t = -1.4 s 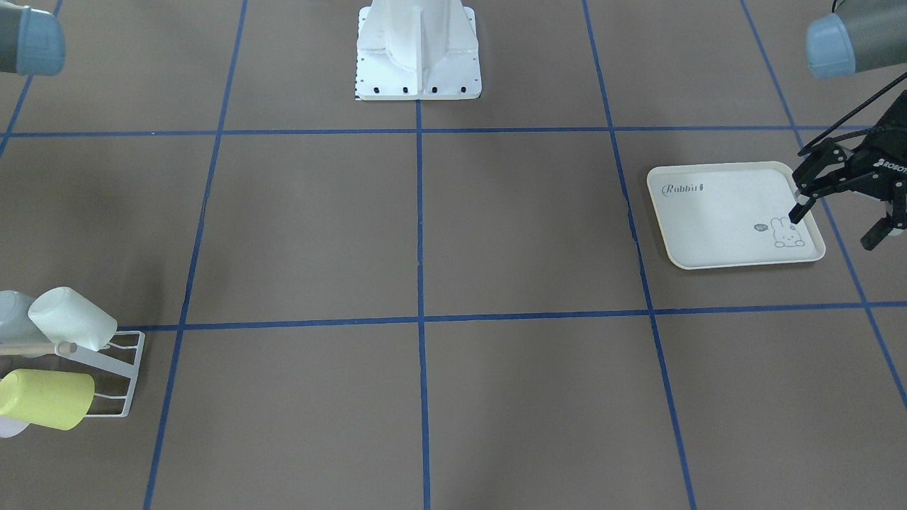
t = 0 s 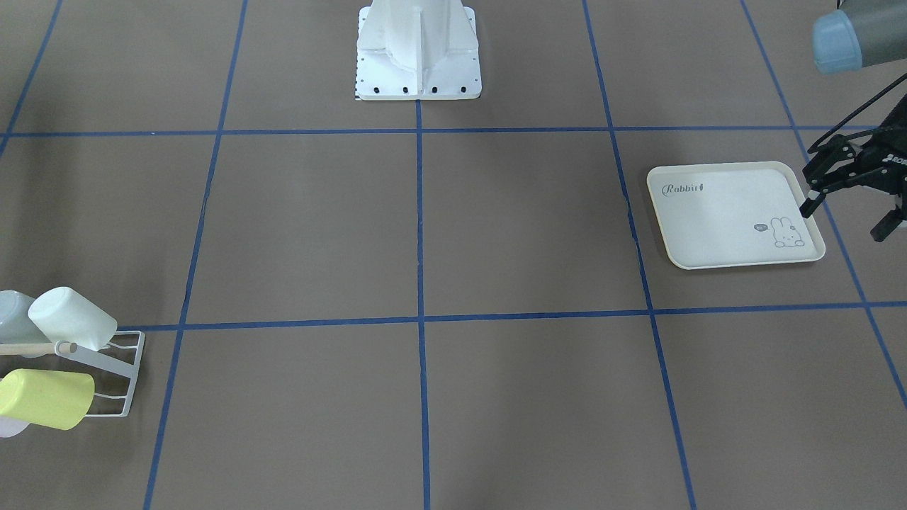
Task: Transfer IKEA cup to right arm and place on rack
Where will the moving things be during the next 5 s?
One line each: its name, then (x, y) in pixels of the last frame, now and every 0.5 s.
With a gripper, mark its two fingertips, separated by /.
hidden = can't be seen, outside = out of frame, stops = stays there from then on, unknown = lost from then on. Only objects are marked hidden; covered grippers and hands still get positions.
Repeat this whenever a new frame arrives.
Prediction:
robot's left gripper: (883, 235)/(816, 216) outside outside outside outside stops

